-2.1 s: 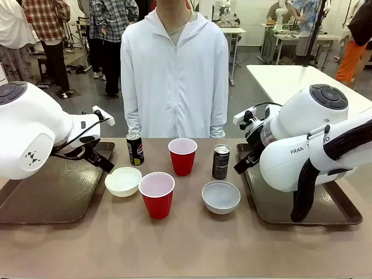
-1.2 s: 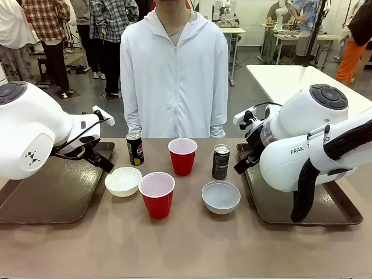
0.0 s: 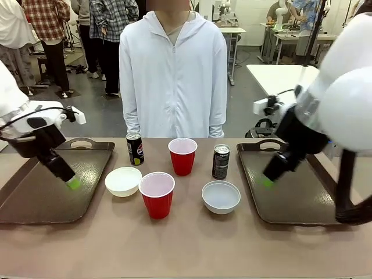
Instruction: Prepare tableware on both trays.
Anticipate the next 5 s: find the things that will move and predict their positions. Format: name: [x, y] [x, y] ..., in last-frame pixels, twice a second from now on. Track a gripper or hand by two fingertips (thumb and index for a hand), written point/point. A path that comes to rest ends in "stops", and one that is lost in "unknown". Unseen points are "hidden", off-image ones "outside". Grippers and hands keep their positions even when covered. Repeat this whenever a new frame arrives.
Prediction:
red plastic cup: [183, 156] [183, 156] [183, 156] [183, 156] [183, 156] [183, 156] [183, 156] [183, 156] [183, 156] [176, 105] [187, 83]
hand on the right: outside outside outside outside outside outside outside [190, 129]/[195, 136] [176, 151]/[191, 159] [166, 107]/[177, 120] [180, 84]/[189, 92]
robot's left gripper: [74, 188]/[60, 176] [69, 189]/[55, 177] [58, 171]/[51, 171] outside outside outside outside outside outside [76, 168]/[59, 171] [106, 176]/[84, 171]
robot's right gripper: [293, 173]/[270, 188] [305, 179]/[282, 194] [313, 184]/[290, 187] [366, 182]/[348, 169] outside/[367, 165] outside stops

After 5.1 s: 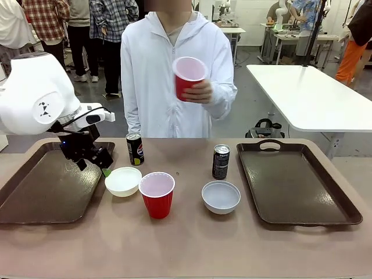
red plastic cup: [189, 78] [271, 122] [291, 146] stops
black Pepsi can: [135, 149] [135, 149] [135, 149] [135, 149] [135, 149] [135, 149] [135, 149] [135, 149] [135, 149] [126, 147] [80, 139]
white bowl: [123, 182] [123, 182] [123, 182] [123, 182] [123, 182] [120, 183] [111, 174] [83, 160] [47, 154] [34, 155] [35, 168]
hand on the left: outside outside outside outside outside outside outside outside [145, 132]/[139, 137] [136, 145]/[124, 150] [90, 138]/[76, 141]
hand on the right: [183, 79]/[192, 86] [260, 117]/[278, 124] [276, 146]/[294, 145] [266, 117]/[271, 119] outside outside outside outside outside outside outside
robot's left gripper: [107, 175]/[85, 169] [107, 175]/[85, 169] [121, 182]/[101, 173] [125, 180]/[113, 174] [120, 178]/[115, 176] [109, 179]/[107, 178] [100, 172]/[99, 172] [72, 159]/[71, 159] [15, 155]/[14, 155] [17, 154]/[15, 154] [19, 168]/[18, 168]

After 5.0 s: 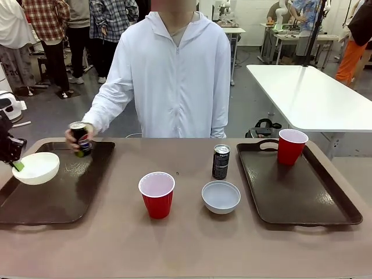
black Pepsi can: [80, 139] [57, 149] stops
black Pepsi can: [221, 162] [221, 162] [221, 162] [221, 162] [221, 162] [221, 162] [221, 162] [221, 162] [221, 162] [221, 162] [214, 156]
white bowl: [35, 168] [0, 185] [8, 184] [48, 183] [54, 185] stops
hand on the left: [90, 138]/[76, 141] [64, 150]/[48, 151] [66, 117]/[64, 121] outside outside outside outside outside outside outside outside
hand on the right: outside outside outside outside outside outside outside outside [204, 127]/[213, 133] [211, 146]/[231, 149] [204, 152]/[218, 156]
robot's left gripper: [19, 168]/[18, 168] outside outside [33, 184]/[32, 184] [44, 186]/[33, 186] [46, 181]/[27, 182] [30, 175]/[2, 174] [20, 165]/outside [20, 165]/outside outside outside
robot's right gripper: outside outside outside outside outside outside outside outside outside outside [349, 147]/[310, 143]

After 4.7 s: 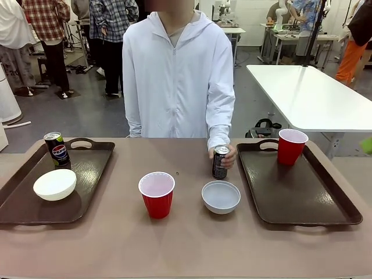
black Pepsi can: [221, 162] [210, 152] [168, 58] [168, 70] [198, 114] [237, 147] [270, 159] [270, 159] [270, 159] hidden hidden
hand on the right: [210, 156]/[226, 156] [201, 149]/[213, 156] [174, 55]/[159, 64] [167, 63]/[160, 67] [192, 104]/[192, 107] [230, 137]/[238, 141] [263, 151]/[279, 155] [234, 133]/[241, 135] outside outside outside
robot's right gripper: outside/[361, 148] [316, 148]/[277, 147] [274, 145]/[239, 143] [277, 145]/[242, 142] [257, 168]/[226, 164] [272, 171]/[235, 174] [288, 173]/[247, 180] [266, 173]/[231, 175] [249, 180]/[219, 179] [244, 186]/[223, 185] [241, 192]/[229, 191]

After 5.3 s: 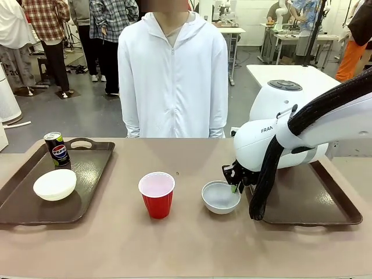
red plastic cup: [157, 195] [157, 195] [157, 195] [157, 195] [156, 192] [151, 141] [128, 117] [95, 131] [82, 146] [83, 151] [83, 151]
light grey bowl: [221, 197] [222, 190] [236, 174] [294, 176] [316, 179] [315, 171] [308, 174] [300, 186] [301, 191] stops
hand on the left: outside outside [145, 127]/[143, 131] [156, 161]/[131, 176] [165, 174]/[137, 194] [166, 139]/[138, 153] [145, 118]/[117, 131] [109, 120]/[80, 138] [98, 125]/[81, 136] [99, 119]/[95, 126] outside
robot's right gripper: [237, 191]/[235, 191] [236, 191]/[235, 191] [253, 168]/[253, 169] [314, 169]/[314, 169] [337, 172]/[337, 172] [336, 164]/[335, 164] [320, 167]/[319, 167] [315, 180]/[315, 180] [329, 183]/[306, 187] [334, 174]/[310, 179] [354, 166]/[325, 172]

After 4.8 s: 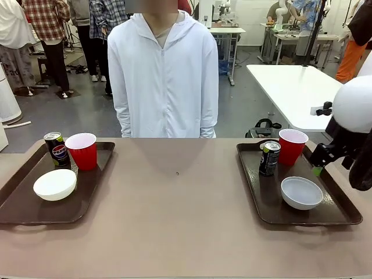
robot's right gripper: [346, 167]/[318, 173] [361, 169]/[331, 174] [362, 169]/[332, 175] [362, 169]/[332, 175] [359, 169]/[332, 171] outside outside outside outside outside outside

